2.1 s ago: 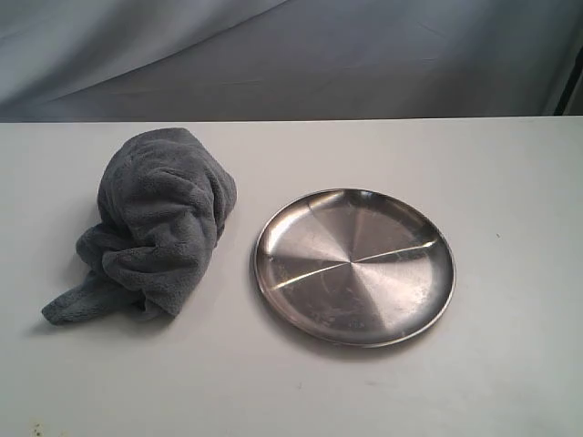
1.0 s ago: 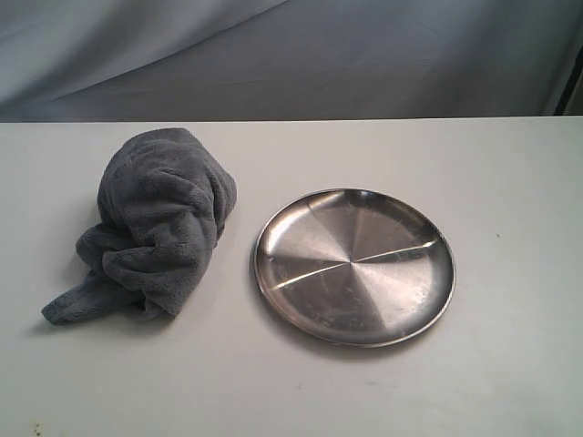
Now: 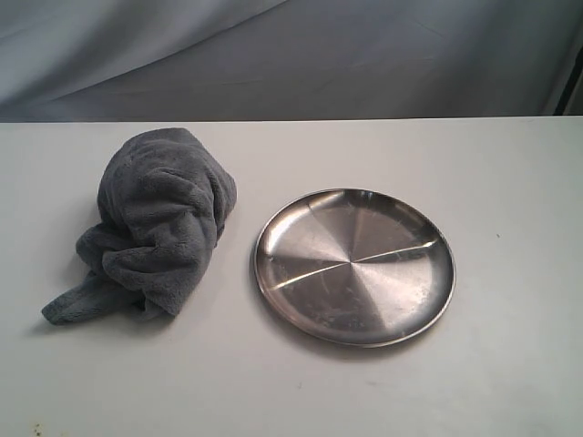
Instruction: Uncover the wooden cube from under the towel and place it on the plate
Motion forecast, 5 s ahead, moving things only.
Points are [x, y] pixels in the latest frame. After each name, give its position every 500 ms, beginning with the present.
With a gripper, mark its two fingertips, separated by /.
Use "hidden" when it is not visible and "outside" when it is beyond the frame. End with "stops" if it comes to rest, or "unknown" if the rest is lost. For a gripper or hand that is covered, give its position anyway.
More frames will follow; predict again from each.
robot's left gripper: outside outside outside outside [33, 54]/[33, 54] [72, 109]/[72, 110] [177, 218]/[177, 218] [199, 60]/[199, 60] [75, 82]/[75, 82] [72, 141]/[72, 141] [136, 179]/[136, 179]

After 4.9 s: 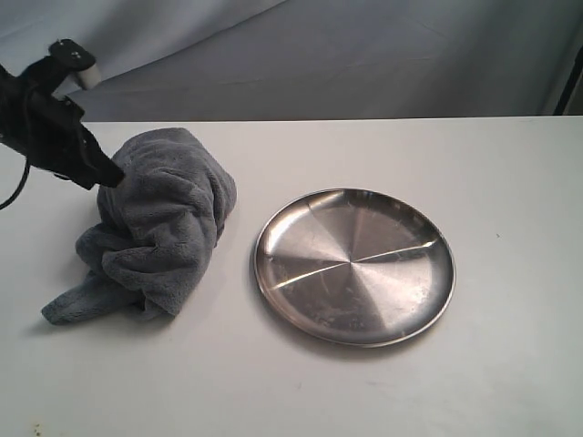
grey towel: [151, 228] [151, 228] [151, 228] [151, 228] [151, 229] [154, 231] [148, 222] [156, 219] [157, 213] [150, 163] [124, 178]
robot's left gripper: [117, 180]/[117, 180] [159, 150]/[160, 150] [131, 130]/[172, 167] [141, 147]/[183, 184] [148, 159]/[181, 184] [166, 171]/[170, 173] [171, 154]/[175, 156] [160, 122]/[163, 124] [158, 119]/[162, 120] [128, 46]/[132, 48] [100, 48]/[105, 51]

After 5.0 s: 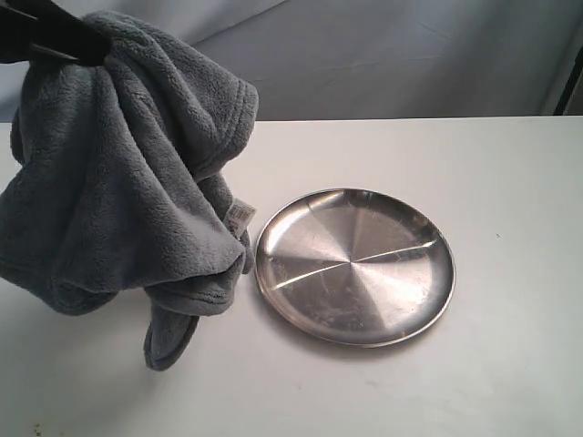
grey towel: [124, 178] [110, 211] [88, 242] [105, 288] [122, 334] [133, 350] [141, 355] [141, 351] stops
robot's left gripper: [100, 48]/[105, 51] [75, 102]/[80, 105] [15, 132]/[22, 135] [33, 243]/[40, 244] [51, 276]/[58, 277] [95, 310]/[101, 311] [120, 343]/[158, 358] [121, 310]/[174, 320] [59, 264]/[125, 280] [70, 261]/[71, 262] [99, 227]/[100, 228]

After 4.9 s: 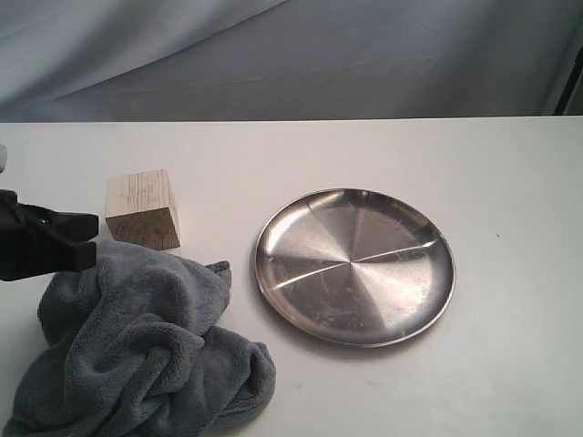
robot's left gripper: [93, 225]/[93, 225] [118, 275]/[118, 275] [110, 337]/[110, 337] [76, 254]/[76, 254] [39, 114]/[42, 114] [51, 37]/[54, 39] [49, 52]/[52, 54] [41, 48]/[44, 50] [73, 121]/[75, 123] [109, 165]/[109, 166] [115, 152]/[123, 179]

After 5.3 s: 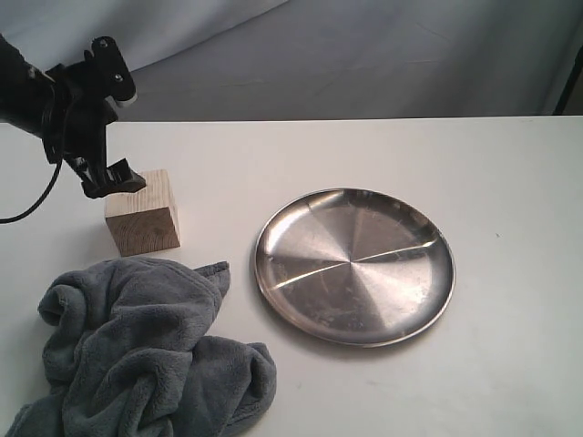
wooden cube: [143, 212] [143, 212] [143, 212] [144, 206] [146, 207] [153, 199] [164, 177] [221, 175] [297, 194] [355, 219] [341, 229]
robot's left gripper: [114, 123]/[140, 187] [120, 129]/[148, 190] [132, 161]/[144, 224] [137, 171]/[147, 233] [140, 176]/[152, 234] [141, 160]/[158, 214] [141, 140]/[165, 193] [179, 141]/[202, 193] [292, 149]/[312, 215] [336, 188]/[365, 246] [319, 203]/[349, 254]

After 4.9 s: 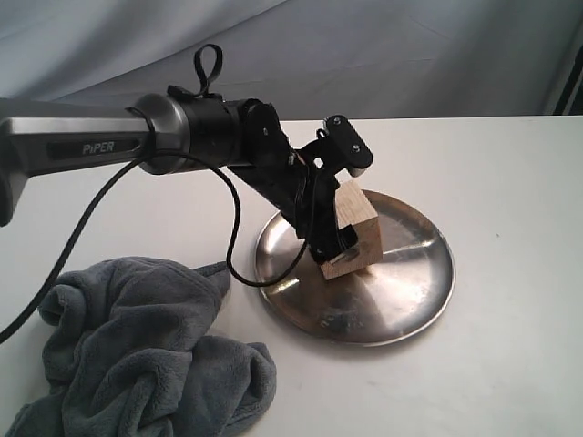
robot's left gripper: [325, 203]/[356, 255] [317, 203]/[347, 254] [317, 205]/[346, 256] [310, 208]/[344, 266] [312, 130]/[357, 191] [284, 55]/[342, 125] outside outside outside outside outside

